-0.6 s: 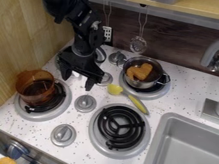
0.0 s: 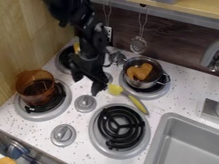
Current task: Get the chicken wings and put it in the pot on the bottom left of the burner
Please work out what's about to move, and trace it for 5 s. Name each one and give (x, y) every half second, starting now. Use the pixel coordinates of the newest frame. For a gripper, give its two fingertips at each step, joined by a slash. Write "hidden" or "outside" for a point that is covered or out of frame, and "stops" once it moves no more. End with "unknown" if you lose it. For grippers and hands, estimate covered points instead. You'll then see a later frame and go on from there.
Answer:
black robot gripper: (76, 81)/(94, 96) (97, 77)/(115, 90) (118, 73)/(135, 84) (130, 70)/(146, 80) (134, 68)/(149, 79) (138, 66)/(151, 77) (138, 67)/(151, 78) (139, 68)/(151, 78) (139, 68)/(151, 78) (141, 68)/(149, 77) (141, 68)/(146, 75)

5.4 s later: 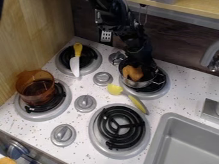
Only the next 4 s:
toy chicken wing: (135, 72) (135, 65) (122, 64) (110, 62) (83, 61) (52, 62) (29, 70) (30, 80) (35, 88)
black robot gripper: (139, 69)/(145, 75) (139, 60)/(147, 66) (127, 58)/(135, 64) (115, 56)/(123, 61) (88, 55)/(97, 62) (58, 58)/(67, 67) (36, 65)/(44, 74) (36, 75)/(44, 84) (33, 79)/(47, 88)

